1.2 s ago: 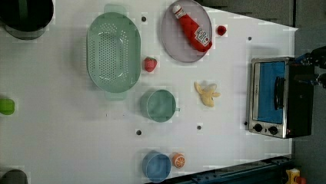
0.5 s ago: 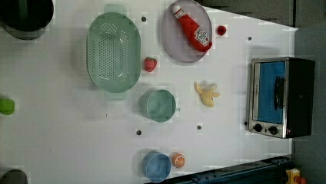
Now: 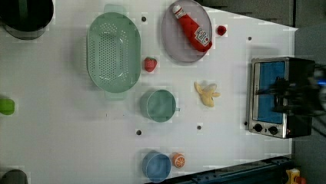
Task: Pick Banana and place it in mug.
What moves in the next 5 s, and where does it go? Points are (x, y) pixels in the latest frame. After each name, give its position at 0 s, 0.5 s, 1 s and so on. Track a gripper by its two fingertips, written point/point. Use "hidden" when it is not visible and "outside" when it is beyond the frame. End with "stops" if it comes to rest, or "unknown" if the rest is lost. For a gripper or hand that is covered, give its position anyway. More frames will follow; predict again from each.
peeled yellow toy banana: (207, 95) (207, 95) (207, 95) (207, 94) (207, 92) (209, 91) (228, 92) (260, 81) (242, 86) (189, 99) (169, 104)
black two-finger gripper: (256, 93)/(273, 109) (221, 104)/(237, 113) (209, 92)/(224, 100) (199, 95)/(212, 102) (195, 95)/(205, 100) (199, 96)/(206, 99) (220, 98)/(228, 102) (253, 88)/(262, 94) (235, 93)/(245, 99) (184, 103)/(194, 109) (168, 100)/(180, 109)

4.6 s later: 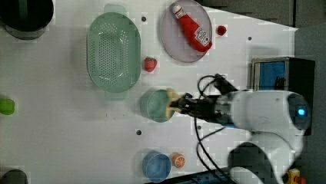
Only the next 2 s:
peeled yellow toy banana: (174, 102) (167, 104) (159, 107) stops
black two-finger gripper: (170, 105)/(179, 111) (167, 98)/(180, 109) (165, 91)/(181, 107) (201, 93)/(219, 112) (319, 75)/(324, 90)

